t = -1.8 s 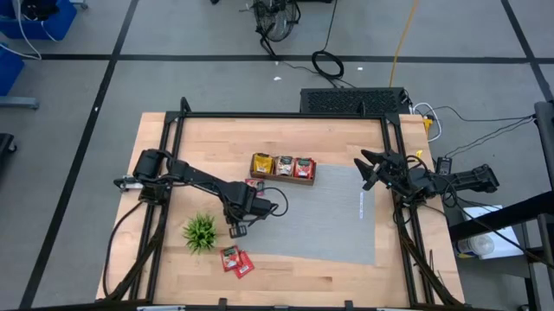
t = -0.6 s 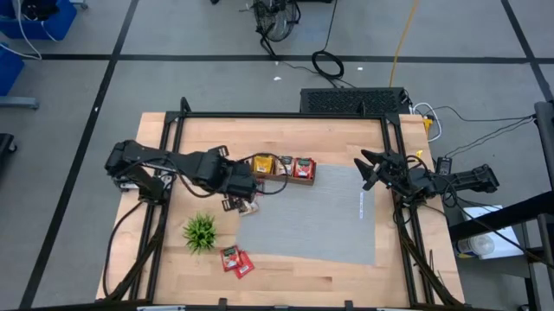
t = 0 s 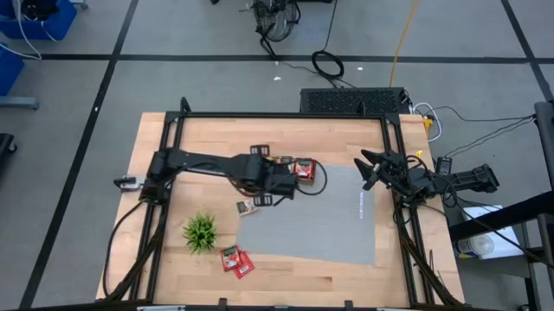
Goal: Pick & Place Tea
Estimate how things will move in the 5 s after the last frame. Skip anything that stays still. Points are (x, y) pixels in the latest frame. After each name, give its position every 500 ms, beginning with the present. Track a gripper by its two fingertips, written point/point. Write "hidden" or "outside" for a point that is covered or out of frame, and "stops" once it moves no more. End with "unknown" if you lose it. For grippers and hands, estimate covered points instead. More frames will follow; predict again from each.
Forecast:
robot's left gripper: (265, 171)/(265, 171) (278, 168)/(278, 169) (282, 169)/(282, 170) (281, 173)/(280, 173) (283, 169)/(283, 170) (283, 165)/(282, 174) (283, 165)/(282, 175) (281, 165)/(280, 175) (285, 167)/(285, 177) (279, 167)/(278, 177) (274, 168)/(273, 179)

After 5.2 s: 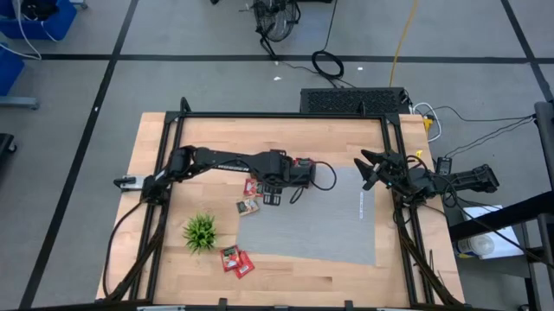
robot's left gripper: (276, 173)/(274, 183) (279, 182)/(279, 182) (295, 179)/(295, 179) (293, 172)/(293, 172) (286, 169)/(286, 169) (290, 166)/(289, 168) (290, 162)/(290, 164) (271, 162)/(271, 164) (253, 175)/(254, 177) (253, 175)/(253, 177) (254, 180)/(252, 183)

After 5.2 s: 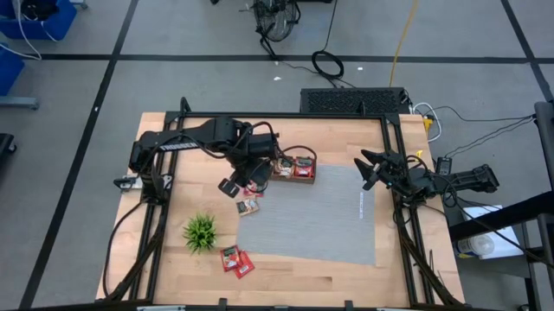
robot's left gripper: (256, 176)/(250, 184) (256, 185)/(245, 195) (257, 200)/(247, 208) (261, 201)/(251, 207) (259, 200)/(249, 206) (257, 201)/(248, 207) (253, 203)/(251, 205) (249, 196)/(248, 197) (244, 185)/(243, 186) (238, 179)/(237, 180) (246, 172)/(246, 173)

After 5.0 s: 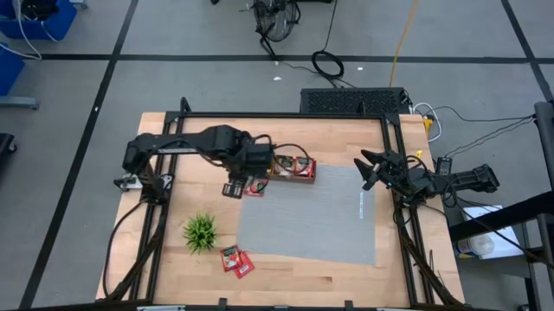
robot's left gripper: (246, 172)/(246, 173) (263, 164)/(263, 165) (269, 155)/(269, 156) (286, 154)/(286, 156) (286, 159)/(286, 161) (285, 155)/(286, 163) (286, 149)/(288, 161) (275, 154)/(277, 166) (273, 187)/(276, 199) (266, 219)/(267, 230) (254, 246)/(255, 257)

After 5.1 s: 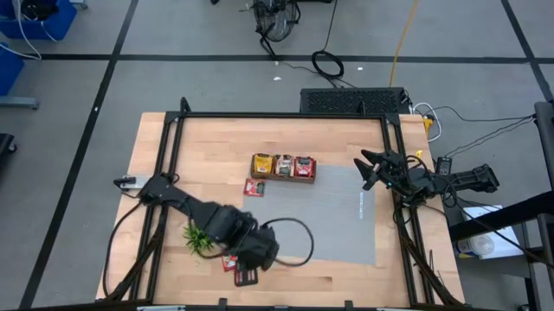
robot's left gripper: (251, 251)/(252, 263) (226, 252)/(229, 263) (228, 253)/(231, 263) (231, 254)/(234, 264) (232, 257)/(234, 266) (230, 258)/(233, 268) (230, 258)/(234, 268) (233, 269)/(235, 277) (232, 264)/(234, 271) (235, 265)/(235, 266) (236, 261)/(236, 261)

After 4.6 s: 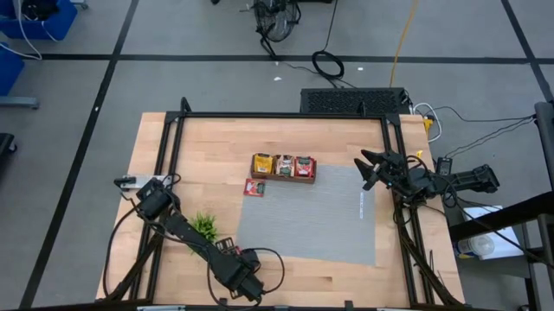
red tea packet with dark label: (233, 257) (240, 256) (240, 257) hidden hidden hidden hidden hidden (300, 162) (290, 163) (279, 163)
robot's left gripper: (234, 265)/(235, 266) (236, 261)/(236, 261) (230, 265)/(230, 265) (226, 257)/(226, 257) (229, 252)/(229, 252) (247, 220)/(247, 221) (272, 189)/(273, 189) (308, 176)/(308, 176) (304, 175)/(304, 175) (275, 166)/(275, 166) (273, 172)/(273, 172)
robot's right gripper: (355, 159)/(361, 152) (355, 159)/(361, 152) (355, 159)/(361, 152) (355, 159)/(361, 152) (355, 159)/(361, 152) (355, 159)/(361, 152) (359, 158)/(363, 149) (351, 156)/(355, 144) (340, 157)/(340, 143) (321, 152)/(317, 134) (302, 159)/(296, 140)

